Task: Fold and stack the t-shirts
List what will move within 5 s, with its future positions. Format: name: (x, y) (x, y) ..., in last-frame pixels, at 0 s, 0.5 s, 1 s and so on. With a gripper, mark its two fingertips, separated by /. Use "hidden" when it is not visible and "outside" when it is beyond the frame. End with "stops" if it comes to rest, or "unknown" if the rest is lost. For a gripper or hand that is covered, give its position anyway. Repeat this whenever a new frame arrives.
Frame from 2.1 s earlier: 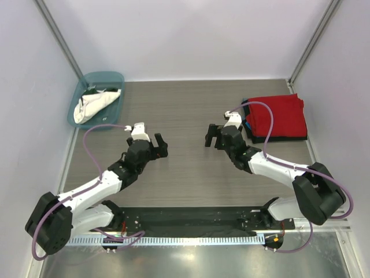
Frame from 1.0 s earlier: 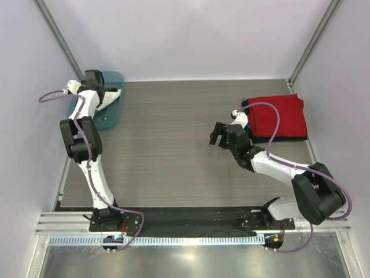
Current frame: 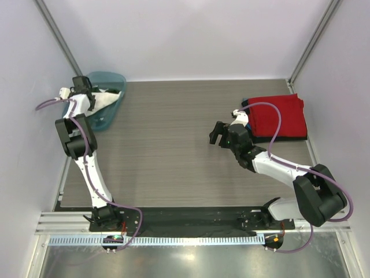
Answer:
white t-shirt with green sleeves: (98, 103) (104, 96) (119, 90) (147, 107) (182, 146) (183, 150) (184, 154) (185, 158) stops
robot's left gripper: (92, 106)/(92, 106) (103, 88)/(103, 88) (111, 83)/(111, 83) (136, 39)/(136, 39) (153, 122)/(165, 107) (149, 126)/(164, 117) (163, 148)/(181, 147) (163, 146)/(181, 147) (165, 146)/(183, 148) (180, 166)/(195, 173) (195, 182)/(206, 187)
robot's right gripper: (211, 134)/(227, 137) (211, 135)/(227, 137) (210, 135)/(226, 137) (214, 133)/(231, 136) (223, 130)/(239, 134) (215, 134)/(228, 136) (212, 147)/(220, 148) (209, 155)/(213, 155) (207, 153)/(211, 153) (210, 149)/(210, 149) (215, 146)/(215, 146)

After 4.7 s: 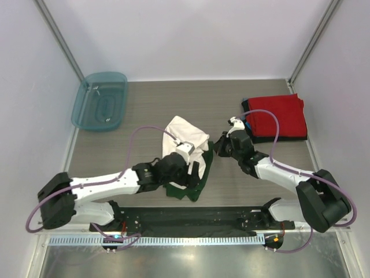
white t-shirt with green sleeves: (186, 158) (186, 158) (187, 157) (187, 157) (187, 157) (189, 156) (188, 142) (213, 139) (230, 145) stops
robot's left gripper: (186, 174)/(200, 180) (192, 185)/(204, 191) (182, 181)/(182, 181) (180, 181)/(180, 181) (180, 181)/(180, 181) (173, 176)/(173, 176) (149, 133)/(149, 133) (116, 99)/(116, 99) (162, 146)/(178, 151) (200, 167)/(215, 181) (229, 176)/(238, 191)
robot's right gripper: (213, 146)/(213, 146) (215, 146)/(215, 146) (211, 147)/(220, 147) (213, 151)/(221, 152) (213, 150)/(221, 151) (217, 148)/(217, 148) (239, 109)/(239, 109) (259, 84)/(259, 84) (258, 88)/(258, 88) (252, 87)/(252, 87) (254, 86)/(254, 86)

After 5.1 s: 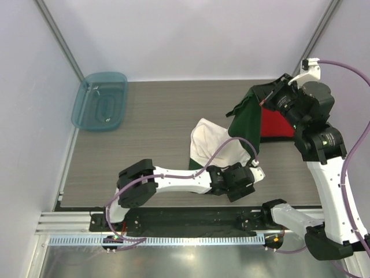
white t-shirt with green sleeves: (230, 145) (230, 145) (231, 144) (233, 137) (247, 139) (255, 161) (219, 156) (199, 153) (188, 153) stops
robot's left gripper: (230, 178)/(237, 193) (238, 178)/(244, 189) (237, 177)/(237, 178) (214, 160)/(214, 160) (202, 131)/(202, 131) (210, 122)/(210, 122) (161, 144)/(161, 144) (130, 138)/(130, 138) (122, 139)/(122, 139) stops
robot's right gripper: (255, 87)/(255, 87) (256, 88)/(256, 88) (257, 88)/(257, 88) (279, 85)/(279, 85) (366, 74)/(366, 74) (340, 7)/(340, 7) (213, 65)/(213, 65) (173, 70)/(173, 70) (178, 78)/(189, 81) (228, 128)/(234, 129) (236, 151)/(245, 152)

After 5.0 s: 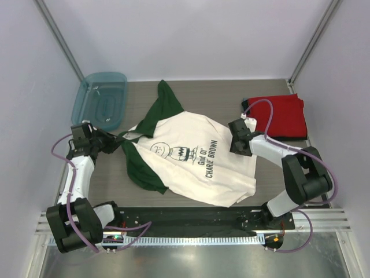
white t-shirt with green sleeves: (188, 153) (187, 148) (186, 120) stops
robot's left gripper: (124, 139)/(124, 139) (125, 139)/(125, 139) (121, 123)/(121, 123) (132, 116)/(132, 116) (128, 101)/(133, 90) (130, 115)/(138, 103) (134, 145)/(143, 134) (140, 151)/(148, 141) (148, 155)/(155, 149) (157, 158)/(162, 154) (159, 153)/(164, 150)
robot's right gripper: (236, 151)/(245, 153) (228, 134)/(228, 134) (216, 76)/(230, 82) (238, 127)/(244, 130) (241, 136)/(245, 139) (241, 137)/(245, 140) (245, 138)/(250, 141) (244, 140)/(247, 142) (244, 139)/(244, 139) stops

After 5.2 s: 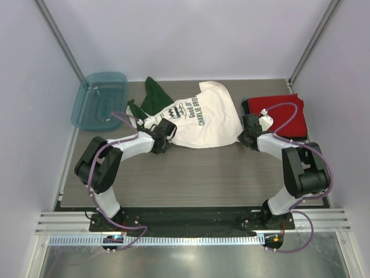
white t-shirt with green sleeves: (186, 118) (186, 119) (183, 124) (182, 127) (183, 127) (184, 127) (186, 127) (181, 119) (172, 133) (188, 144) (177, 79)
robot's left gripper: (161, 149)/(164, 147) (158, 154)/(158, 154) (149, 157)/(149, 157) (153, 171)/(153, 171) (148, 156)/(148, 156) (130, 146)/(130, 146) (127, 152)/(127, 152) (129, 108)/(129, 108) (61, 118)/(61, 118) (139, 61)/(139, 61) (112, 10)/(112, 10)
robot's right gripper: (244, 139)/(244, 139) (244, 140)/(244, 140) (244, 140)/(244, 140) (244, 141)/(244, 141) (246, 143)/(246, 143) (249, 146)/(249, 146) (254, 147)/(254, 147) (249, 109)/(249, 109) (279, 105)/(279, 105) (249, 85)/(249, 85) (265, 37)/(265, 37)

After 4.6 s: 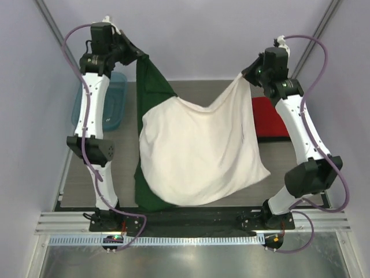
white t-shirt with green sleeves: (194, 145) (171, 56) (179, 96) (184, 112) (186, 119) (186, 122) (185, 118) (184, 115) (183, 112) stops
robot's left gripper: (142, 51)/(142, 51) (109, 0)/(109, 0) (145, 101)/(145, 101) (145, 127)/(145, 127) (139, 151)/(139, 151) (135, 156)/(135, 156) (130, 127)/(130, 127) (132, 114)/(132, 114) (132, 100)/(132, 100) (128, 98)/(128, 98) (126, 100)/(126, 100)
robot's right gripper: (245, 71)/(245, 71) (262, 44)/(262, 44) (241, 104)/(241, 104) (245, 136)/(245, 136) (254, 147)/(254, 147) (253, 151)/(253, 151) (247, 134)/(247, 134) (244, 120)/(244, 120) (244, 116)/(244, 116) (244, 112)/(244, 112) (246, 111)/(246, 111)

